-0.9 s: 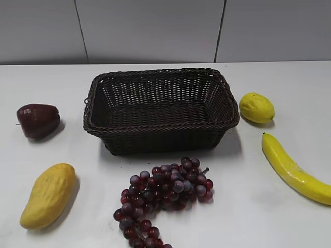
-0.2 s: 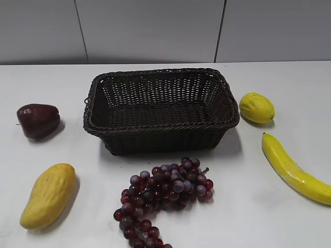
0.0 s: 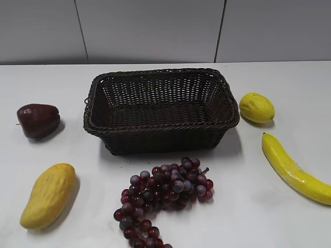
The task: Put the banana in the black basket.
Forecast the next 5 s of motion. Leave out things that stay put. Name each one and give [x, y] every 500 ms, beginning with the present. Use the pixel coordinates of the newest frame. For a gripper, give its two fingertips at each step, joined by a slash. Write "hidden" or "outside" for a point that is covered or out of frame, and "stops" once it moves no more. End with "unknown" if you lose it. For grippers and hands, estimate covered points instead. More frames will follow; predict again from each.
yellow banana: [298, 177] [298, 177] [298, 177] [298, 177] [299, 169] [301, 139] [304, 109] [227, 65] [162, 88] [154, 119] [152, 127]
robot's right gripper: outside outside [307, 136]/outside [283, 163]/[312, 152] [276, 173]/[300, 164] [282, 171]/[296, 166] [291, 112]/[308, 107] [201, 49]/[217, 43] [142, 95]/[152, 85] [140, 115]/[156, 97] [181, 46]/[204, 26]

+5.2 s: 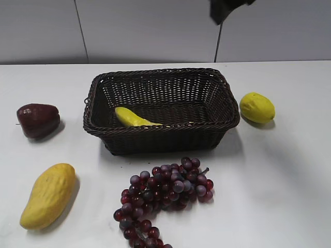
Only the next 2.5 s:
robot's right gripper: [225, 13]/outside outside outside stops

